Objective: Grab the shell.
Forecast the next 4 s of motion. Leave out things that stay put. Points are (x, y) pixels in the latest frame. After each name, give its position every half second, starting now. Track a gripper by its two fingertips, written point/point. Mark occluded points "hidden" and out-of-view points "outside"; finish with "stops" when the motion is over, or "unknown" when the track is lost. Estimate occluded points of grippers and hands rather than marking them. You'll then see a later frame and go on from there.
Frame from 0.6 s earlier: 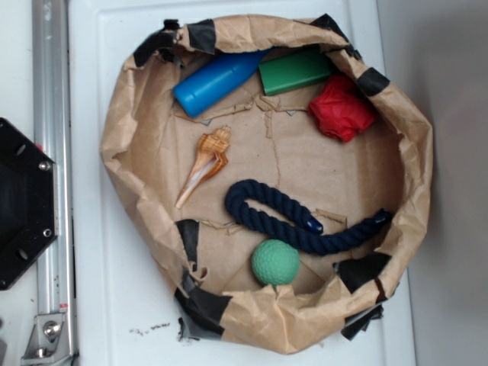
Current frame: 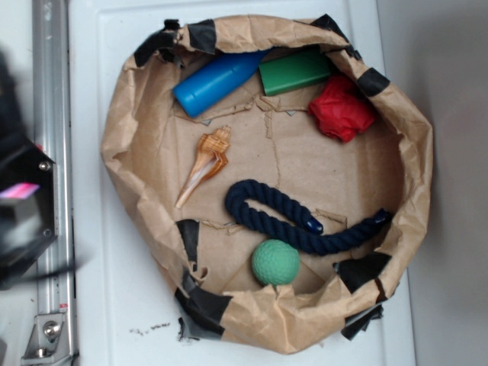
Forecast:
orange spiral seashell: (207, 159) (207, 159) (207, 159) (207, 159) (206, 159) (205, 158) (204, 158) (204, 157) (234, 146)
robot's right gripper: (17, 107)/(38, 219) (176, 72)/(232, 132) (189, 112)/(257, 151) (221, 123)/(284, 156) (199, 127)/(255, 162) (203, 128)/(251, 166) (214, 135)/(248, 167) (225, 136)/(254, 174) (270, 118)/(292, 174)

